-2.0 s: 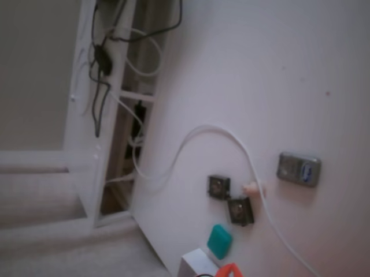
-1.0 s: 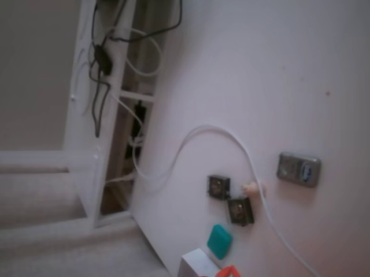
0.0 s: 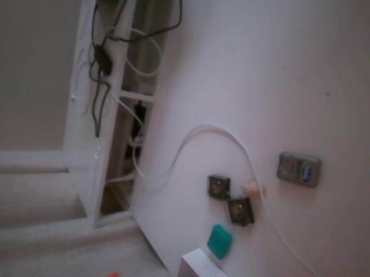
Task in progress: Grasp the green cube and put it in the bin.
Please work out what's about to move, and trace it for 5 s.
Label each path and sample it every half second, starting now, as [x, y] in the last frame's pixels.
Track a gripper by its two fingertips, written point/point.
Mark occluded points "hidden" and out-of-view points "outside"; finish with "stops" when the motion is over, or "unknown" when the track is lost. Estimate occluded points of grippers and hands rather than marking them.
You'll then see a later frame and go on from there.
orange robot gripper: outside outside [201, 232]/[221, 254] [208, 229]/[228, 251] [210, 228]/[231, 248] [210, 233]/[228, 247] [208, 234]/[225, 245] outside outside outside outside

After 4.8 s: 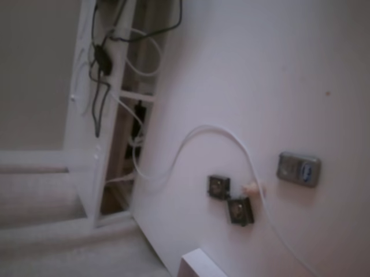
orange robot gripper: outside outside [208, 265]/[230, 267] [218, 265]/[231, 266] [230, 265]/[233, 265] stops

